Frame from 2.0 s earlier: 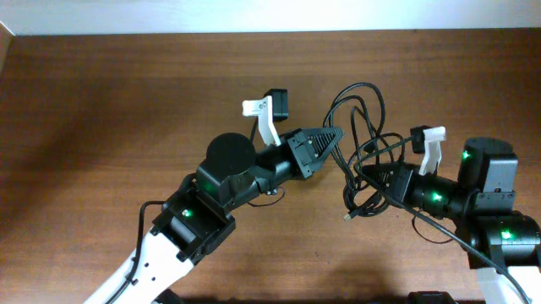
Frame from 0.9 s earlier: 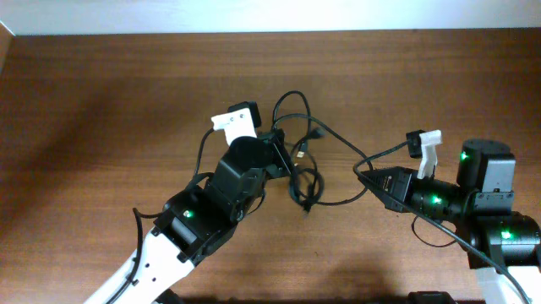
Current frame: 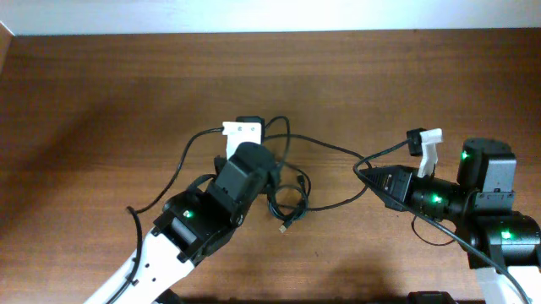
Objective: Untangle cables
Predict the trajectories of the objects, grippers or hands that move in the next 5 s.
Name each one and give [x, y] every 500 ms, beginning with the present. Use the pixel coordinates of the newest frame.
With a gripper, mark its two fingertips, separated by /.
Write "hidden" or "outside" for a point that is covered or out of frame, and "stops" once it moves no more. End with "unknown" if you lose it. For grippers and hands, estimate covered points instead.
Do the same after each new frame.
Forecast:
coiled black cable: [288, 198] [283, 203] [283, 205] [301, 190] [300, 192] [294, 200] [301, 199] [312, 181] [315, 167] [319, 159] [325, 153]
loose black cable: [317, 160] [310, 173] [310, 177] [317, 168] [320, 172] [321, 169] [324, 159] [320, 132] [314, 107] [312, 93] [313, 85]
robot's left gripper: [259, 149]/[259, 149] [239, 160]/[239, 160] [232, 166]/[232, 166] [263, 141]/[263, 141] [255, 156]/[255, 156] [247, 170]/[247, 170] [256, 163]/[256, 163] [290, 133]/[290, 133] [282, 110]/[282, 110] [285, 87]/[285, 87] [285, 82]/[285, 82]
robot's right gripper: [361, 174]/[361, 174] [359, 172]/[359, 172] [358, 169]/[358, 169] [350, 172]/[350, 172] [350, 172]/[350, 172] [360, 154]/[389, 160] [359, 171]/[391, 178] [355, 181]/[387, 183] [350, 183]/[376, 183] [343, 175]/[364, 189] [345, 159]/[360, 180]

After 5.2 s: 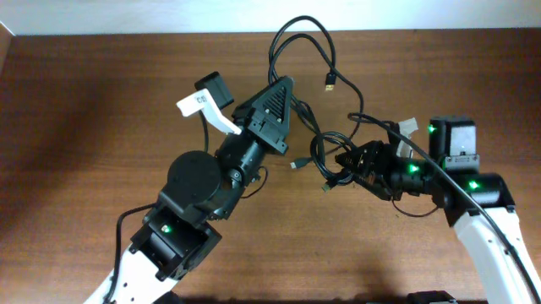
coiled black cable: [327, 152] [327, 157] [328, 163] [325, 148] [320, 122] [313, 110] [314, 109] [314, 108] [314, 108] [312, 117] [318, 130]
loose black cable: [314, 84] [319, 110] [324, 135] [321, 137] [314, 125] [305, 116] [303, 114] [299, 109] [297, 102] [302, 92] [319, 100]
robot's left gripper: [287, 80]/[287, 80] [295, 82]/[295, 82] [258, 128]/[296, 111] [253, 170]/[293, 155] [276, 165]/[312, 150] [285, 146]/[317, 128] [294, 131]/[321, 113] [296, 106]/[300, 102] [298, 105]/[300, 103] [287, 105]/[290, 105] [271, 117]/[274, 117]
robot's right gripper: [339, 159]/[350, 174] [343, 166]/[343, 167] [344, 166]/[344, 166] [343, 150]/[343, 150] [337, 120]/[337, 120] [337, 109]/[336, 109] [338, 108]/[338, 108] [338, 109]/[338, 109] [340, 109]/[334, 116] [333, 120]/[332, 130] [332, 133]/[347, 146]

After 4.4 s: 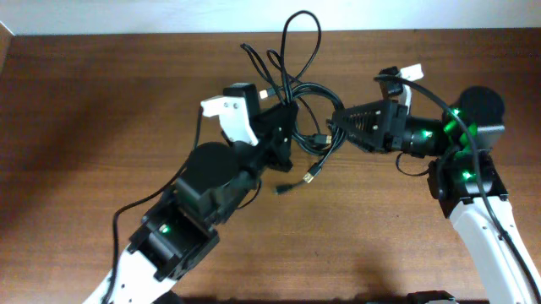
coiled black cable: [311, 116] [317, 129] [322, 142] [327, 152] [332, 158] [338, 166] [349, 173] [355, 178] [354, 179] [348, 173] [346, 171]
loose black cable: [299, 90] [317, 99] [334, 108] [349, 117] [360, 126] [371, 136] [382, 145] [388, 150] [389, 151] [385, 144] [384, 141]
robot's left gripper: [291, 104]/[294, 104] [274, 116]/[277, 117] [278, 127]/[281, 128] [327, 146]/[329, 149] [331, 153]/[333, 156] [324, 154]/[325, 158] [337, 158]/[338, 162] [345, 161]/[346, 165] [346, 163]/[346, 166] [334, 151]/[335, 154] [335, 149]/[336, 152]
robot's right gripper: [335, 119]/[332, 126] [331, 129]/[345, 141] [350, 161]/[377, 166] [360, 184]/[390, 178] [362, 184]/[388, 179] [366, 175]/[389, 175] [366, 175]/[385, 175] [371, 175]/[381, 175] [379, 175]/[379, 175] [378, 177]/[391, 180] [367, 169]/[378, 190]

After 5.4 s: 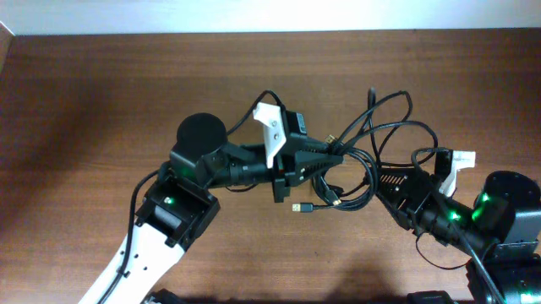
coiled black cable: [347, 173] [358, 182] [353, 175] [346, 168] [341, 166] [331, 159] [343, 175] [356, 191] [367, 202] [374, 194] [376, 190]
loose black cable: [385, 142] [392, 149] [391, 145] [383, 142] [371, 138] [358, 132] [371, 146] [383, 159] [394, 169] [401, 162] [402, 160]
robot's left gripper: [340, 154]/[341, 157] [348, 163]/[349, 166] [343, 155]/[344, 159] [332, 146]/[333, 149] [331, 143]/[332, 146] [319, 137]/[321, 139] [330, 155]/[332, 158] [356, 180]/[357, 183] [361, 182]/[362, 185] [354, 160]/[368, 210] [328, 162]/[350, 202]
robot's right gripper: [368, 172]/[372, 183] [367, 175]/[367, 175] [384, 173]/[384, 173] [409, 178]/[409, 178] [380, 173]/[409, 195] [368, 170]/[393, 186] [360, 155]/[375, 162] [362, 152]/[373, 156] [368, 154]/[368, 154] [369, 153]/[369, 153] [374, 149]/[375, 149]

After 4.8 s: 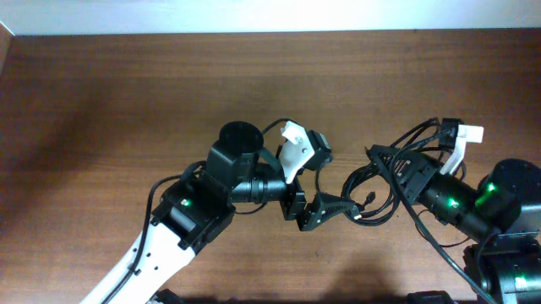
robot's left gripper: [331, 161]/[352, 204] [326, 160]/[350, 198] [335, 170]/[354, 195] [339, 172]/[356, 194] [344, 174]/[353, 187] [349, 177]/[350, 178] [360, 174]/[361, 175] [358, 155]/[358, 156] [357, 156]/[358, 156] [343, 156]/[359, 171] [344, 192]/[363, 213]

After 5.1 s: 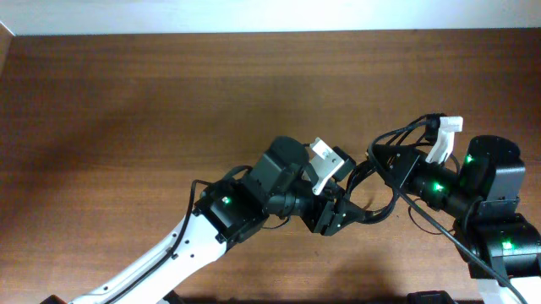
loose black cable: [397, 163] [395, 162] [385, 163] [360, 181] [355, 204] stops
robot's left gripper: [344, 194]/[362, 214] [346, 193]/[347, 194] [337, 180]/[337, 181] [311, 163]/[314, 165] [298, 157]/[337, 183] [319, 169]/[351, 194] [329, 172]/[356, 190] [327, 164]/[356, 179] [336, 169]/[359, 180] [346, 179]/[355, 184] [352, 182]/[352, 182]

